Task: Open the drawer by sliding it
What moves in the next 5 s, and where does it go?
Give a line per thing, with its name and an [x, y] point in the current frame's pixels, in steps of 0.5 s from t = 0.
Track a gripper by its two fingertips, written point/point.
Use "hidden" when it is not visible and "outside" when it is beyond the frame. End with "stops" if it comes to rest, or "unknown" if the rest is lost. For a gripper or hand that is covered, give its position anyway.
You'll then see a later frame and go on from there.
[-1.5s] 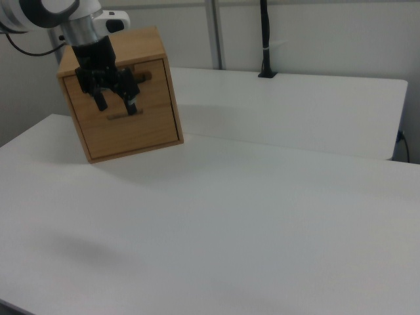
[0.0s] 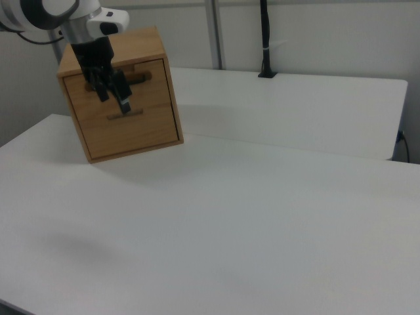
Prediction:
wooden drawer with black handle: [119, 90] [119, 90] [119, 90] [119, 90] [119, 90] [119, 90] [119, 91] [119, 94] [120, 99] [120, 103] [121, 107]
gripper: [127, 112]/[107, 101] [135, 103]/[126, 83] [128, 84]/[125, 58] [126, 91]/[121, 68] [129, 95]/[124, 77] [126, 99]/[122, 82] [127, 90]/[126, 86] [128, 92]/[127, 88] [129, 98]/[127, 95] [129, 108]/[128, 105] [131, 116]/[130, 113]

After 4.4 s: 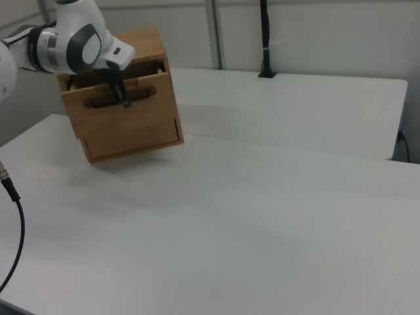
wooden drawer with black handle: [120, 102] [121, 106] [121, 110] [122, 113] stops
gripper: [129, 106]/[128, 103] [130, 114]/[129, 111] [133, 120]/[132, 117] [139, 126]/[137, 123] [149, 138]/[140, 124] [143, 118]/[133, 102] [131, 112]/[121, 96] [139, 111]/[115, 104] [155, 111]/[126, 110] [151, 111]/[123, 110] [150, 111]/[121, 111]

